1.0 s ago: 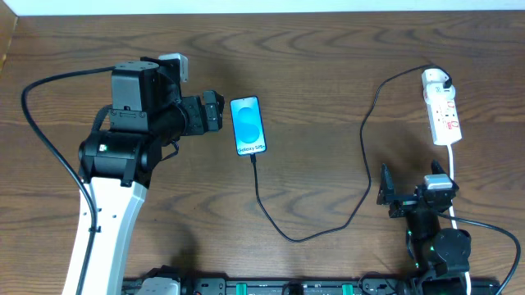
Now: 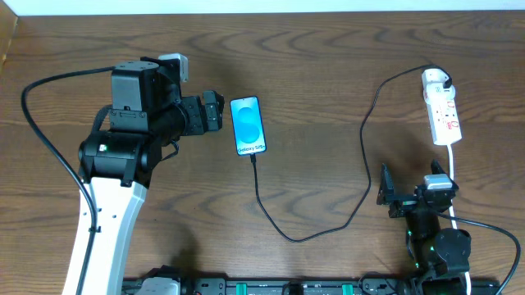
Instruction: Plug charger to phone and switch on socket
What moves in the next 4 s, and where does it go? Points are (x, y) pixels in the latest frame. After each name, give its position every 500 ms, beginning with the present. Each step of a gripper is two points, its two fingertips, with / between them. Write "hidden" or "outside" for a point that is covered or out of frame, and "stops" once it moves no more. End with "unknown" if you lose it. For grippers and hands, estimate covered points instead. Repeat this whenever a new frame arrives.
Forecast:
robot's left gripper: (183, 97)/(225, 96) (173, 91)/(218, 99) (157, 117)/(203, 125) (150, 153)/(195, 156) (152, 164)/(195, 166) stops

